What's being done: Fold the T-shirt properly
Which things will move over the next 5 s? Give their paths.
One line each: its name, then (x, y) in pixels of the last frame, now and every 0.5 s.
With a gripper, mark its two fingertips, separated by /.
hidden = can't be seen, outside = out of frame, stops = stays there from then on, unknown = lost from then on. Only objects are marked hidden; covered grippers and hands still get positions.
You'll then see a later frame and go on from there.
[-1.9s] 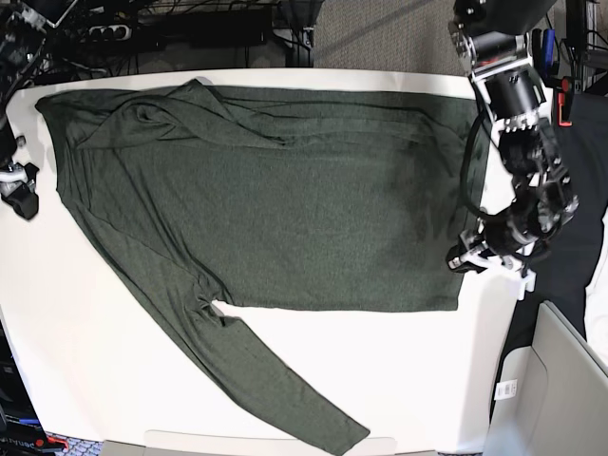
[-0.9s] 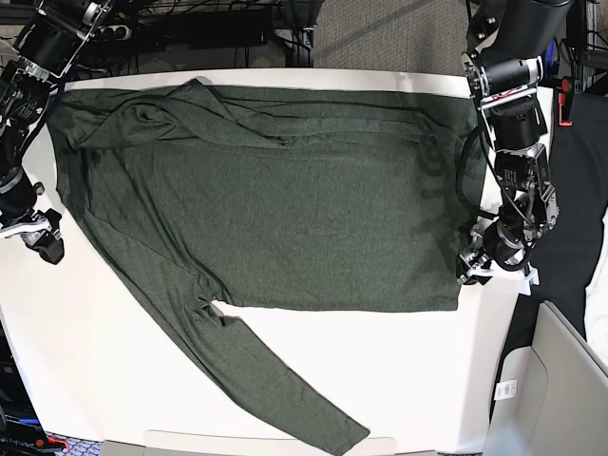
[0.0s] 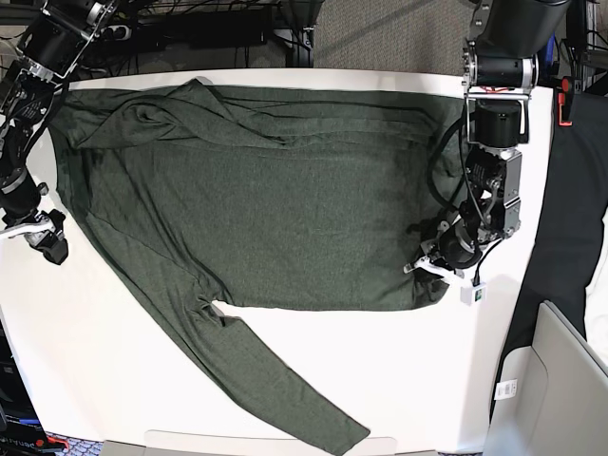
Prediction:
dark green long-sleeved T-shirt: (265, 211) (265, 208) (265, 207) (265, 207) (265, 207) (265, 206) (263, 192) (259, 185) stops
robot's left gripper: (422, 271)/(421, 272) (446, 270)/(444, 270) (443, 269)/(442, 269) (442, 264)/(441, 265) (442, 265)/(441, 265) (442, 265)/(441, 266) (468, 256)/(466, 256) (475, 237)/(474, 237) (474, 234)/(463, 237) stops
robot's right gripper: (69, 258)/(55, 249) (95, 284)/(81, 275) (133, 303)/(115, 297) (135, 278)/(118, 271) (142, 267)/(135, 265) (125, 263)/(123, 262) (107, 217)/(105, 216) (84, 200)/(82, 200) (136, 267)/(116, 267) (152, 267)/(132, 267) (160, 259)/(141, 258)

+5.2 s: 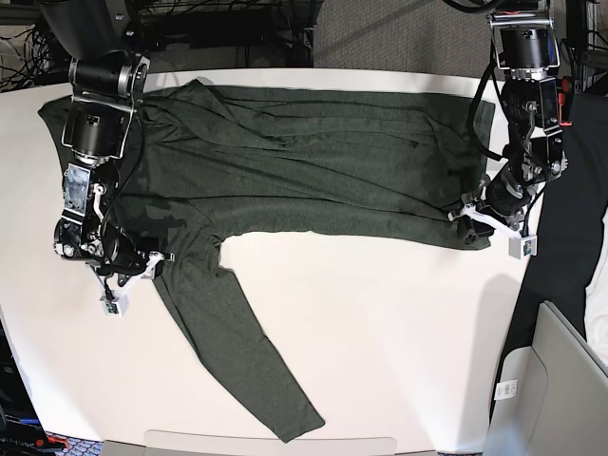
dark green long-sleeved T-shirt: (257, 182) (257, 182) (259, 179) (259, 176) (258, 175) (258, 175) (258, 175) (259, 174) (259, 172) (257, 168) (250, 163)
robot's left gripper: (476, 234)/(462, 237) (476, 237)/(462, 241) (476, 237)/(461, 240) (492, 232)/(484, 234) (469, 236)/(452, 241) (465, 249)/(446, 254) (457, 257)/(437, 262) (441, 257)/(440, 257) (464, 257)/(463, 257) (490, 231)/(488, 232) (481, 193)/(479, 194)
robot's right gripper: (166, 257)/(147, 257) (159, 250)/(157, 250) (133, 230)/(132, 230) (104, 190)/(102, 190) (107, 194)/(105, 194) (107, 194)/(106, 194) (107, 194)/(106, 194) (107, 195)/(105, 195) (110, 197)/(109, 197) (112, 180)/(110, 180) (79, 167)/(78, 167)

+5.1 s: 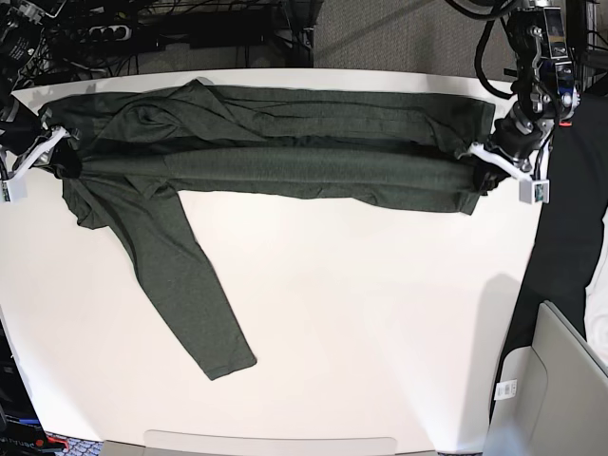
robot's left gripper: (479, 184)/(478, 185) (473, 162)/(466, 162) (479, 166)/(463, 167) (493, 180)/(476, 183) (495, 188)/(477, 191) stops
robot's right gripper: (79, 167)/(78, 167) (80, 164)/(79, 164) (79, 165)/(65, 168) (98, 231)/(84, 232) (140, 295)/(125, 296) (144, 303)/(129, 303) (144, 278)/(130, 278) (150, 272)/(142, 272) (158, 256)/(156, 256) (263, 244)/(262, 245) (173, 282)/(139, 278)

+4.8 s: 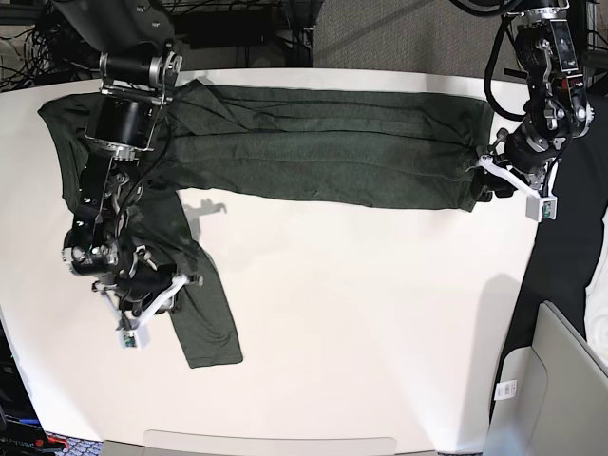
dark green long-sleeved T-shirt: (250, 160) (250, 160) (250, 160) (251, 160) (252, 158) (257, 154) stops
robot's right gripper: (184, 298)/(169, 299) (170, 274)/(131, 268) (183, 265)/(145, 259) (196, 253)/(187, 253) (228, 254)/(226, 253) (323, 184)/(321, 185) (331, 155)/(330, 157) (304, 150)/(293, 166) (252, 212)/(237, 225) (270, 211)/(254, 223) (278, 210)/(272, 215)

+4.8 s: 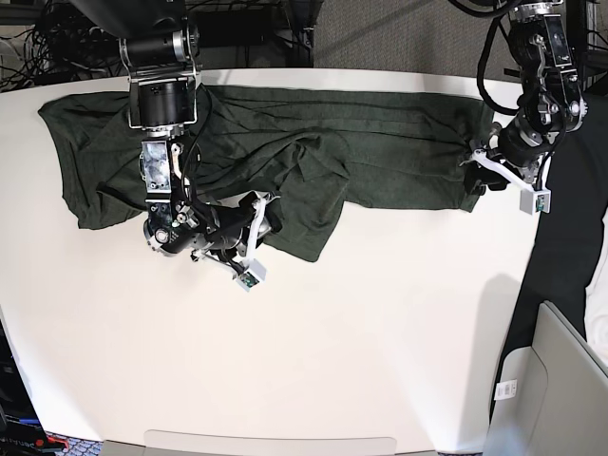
robot's left gripper: (488, 186)/(469, 188) (488, 186)/(469, 189) (488, 186)/(469, 189) (495, 187)/(476, 190) (502, 176)/(480, 180) (530, 173)/(502, 176) (520, 166)/(493, 166) (508, 156)/(482, 154) (503, 160)/(477, 158) (511, 166)/(487, 166) (509, 164)/(485, 165)
robot's right gripper: (275, 215)/(260, 226) (294, 202)/(293, 203) (363, 194)/(361, 196) (415, 160)/(414, 163) (371, 176)/(357, 201) (293, 165)/(276, 187) (278, 162)/(261, 185) stops

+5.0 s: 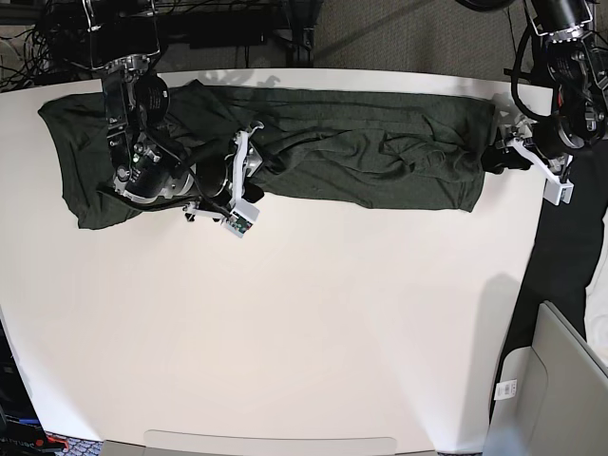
dark green long-sleeved T-shirt: (258, 148) (258, 148) (258, 148) (257, 148) (254, 150) (231, 150) (214, 150) (199, 150) stops
robot's left gripper: (509, 164)/(485, 165) (489, 159)/(465, 158) (477, 160)/(454, 160) (467, 160)/(451, 160) (463, 186)/(458, 184) (393, 189)/(389, 186) (295, 186)/(291, 182) (266, 191)/(262, 189) (258, 194)/(248, 188) (341, 196)/(326, 189) (369, 165)/(348, 157)
robot's right gripper: (277, 163)/(259, 185) (277, 162)/(260, 184) (278, 163)/(260, 186) (273, 162)/(256, 185) (229, 165)/(210, 186) (181, 162)/(160, 180) (165, 162)/(144, 180) (166, 164)/(144, 182) (167, 165)/(145, 183) (158, 167)/(136, 184) (87, 156)/(64, 170)

